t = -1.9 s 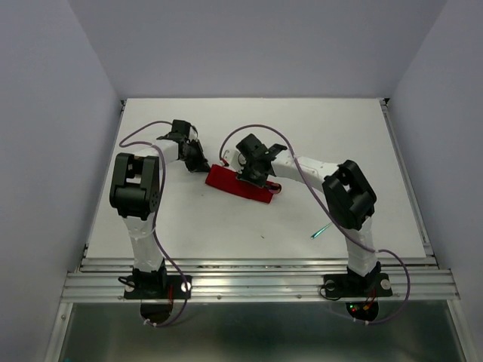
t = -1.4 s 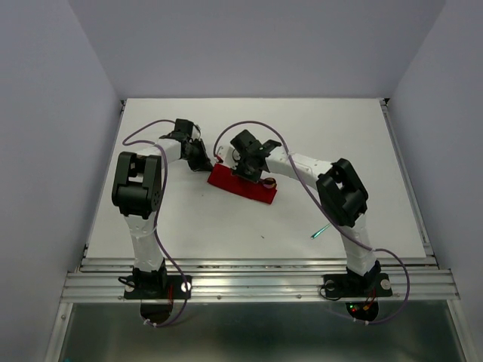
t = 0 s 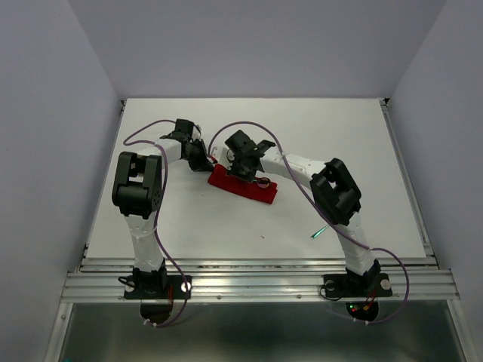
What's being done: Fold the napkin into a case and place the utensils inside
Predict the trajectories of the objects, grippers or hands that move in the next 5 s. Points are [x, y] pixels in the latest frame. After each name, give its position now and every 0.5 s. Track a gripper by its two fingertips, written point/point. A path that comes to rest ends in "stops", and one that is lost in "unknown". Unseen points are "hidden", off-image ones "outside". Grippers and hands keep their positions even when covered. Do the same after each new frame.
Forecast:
iridescent fork: [337, 220] [337, 220] [337, 220] [337, 220] [337, 220] [337, 220] [337, 220] [337, 220] [336, 210] [336, 197] [337, 196]
robot's right gripper: [243, 179]/[243, 179] [243, 179]/[243, 179] [245, 178]/[246, 175] [246, 177]/[246, 177] [248, 178]/[253, 169] [268, 171]/[278, 160] [313, 195]/[339, 202] [308, 224]/[327, 242] [290, 195]/[309, 210] [296, 164]/[316, 173] [316, 169]/[338, 176]

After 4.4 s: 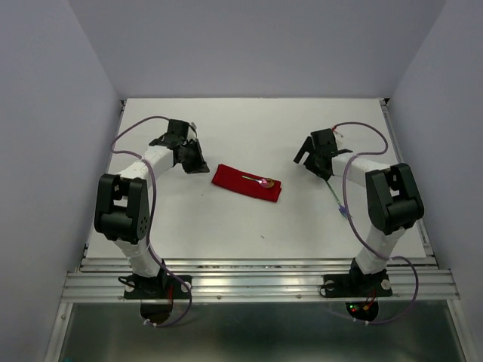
iridescent fork: [336, 197] [337, 196] [338, 196] [326, 195] [312, 195] [307, 196] [304, 188] [297, 175] [279, 188] [278, 195] [275, 198]
robot's right gripper: [296, 163]/[315, 174] [311, 165]/[334, 172] [330, 191]/[349, 197] [329, 192]/[329, 192] [306, 192]/[316, 193] [304, 200]/[311, 199] [309, 197]/[309, 197] [298, 177]/[298, 177] [284, 190]/[284, 190] [281, 198]/[281, 198] [277, 200]/[277, 200]

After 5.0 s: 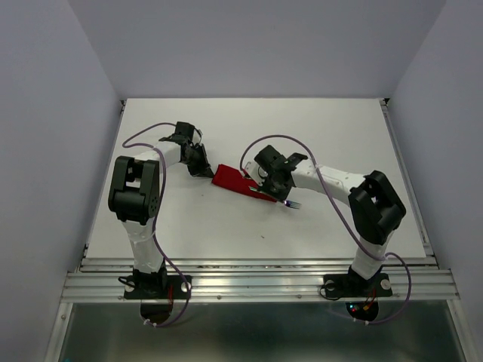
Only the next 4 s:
iridescent fork: [275, 198] [267, 194] [259, 191] [252, 188] stops
robot's left gripper: [214, 176]/[214, 176] [214, 175]/[214, 175] [215, 175]/[215, 175] [215, 175]/[215, 175] [216, 175]/[216, 175] [216, 175]/[216, 175] [217, 175]/[217, 175] [216, 177]/[216, 177] [201, 162]/[201, 162]
robot's right gripper: [277, 200]/[277, 200] [268, 198]/[268, 198] [260, 195]/[260, 195] [255, 191]/[255, 191] [251, 189]/[251, 189] [249, 190]/[249, 190] [249, 191]/[252, 184] [259, 175]/[266, 164] [315, 145]/[343, 142]

